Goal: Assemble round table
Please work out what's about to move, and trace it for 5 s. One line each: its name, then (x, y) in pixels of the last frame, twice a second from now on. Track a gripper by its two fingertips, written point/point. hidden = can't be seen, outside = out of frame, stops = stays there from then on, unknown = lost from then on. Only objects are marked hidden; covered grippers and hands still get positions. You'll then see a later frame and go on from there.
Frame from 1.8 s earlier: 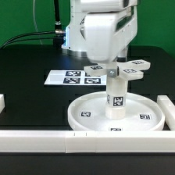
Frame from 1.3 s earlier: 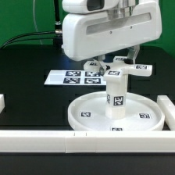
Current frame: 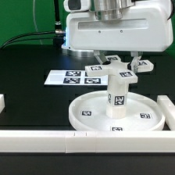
gripper: (110, 71)/(130, 72) (112, 70)/(130, 73) (113, 69)/(122, 74) (119, 69)/(118, 75) (123, 65)/(122, 73) (125, 56)/(127, 62) (131, 52)/(157, 55) (130, 55)/(164, 54) (128, 56)/(162, 50) (128, 60)/(152, 52) (120, 64)/(131, 55)

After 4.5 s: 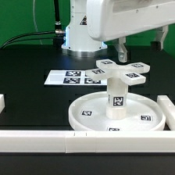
gripper: (128, 60)/(152, 52) (120, 64)/(131, 55) (122, 67)/(128, 58) (114, 72)/(121, 62) (113, 75)/(121, 64) (114, 76)/(120, 68) (114, 76)/(119, 69) (110, 76)/(126, 69) (107, 74)/(129, 70) (106, 73)/(129, 71) (107, 71)/(128, 72)

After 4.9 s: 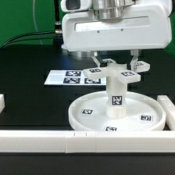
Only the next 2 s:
gripper: (107, 72)/(128, 72) (109, 70)/(126, 73) (113, 70)/(123, 74) (114, 68)/(118, 73) (117, 55)/(123, 61)

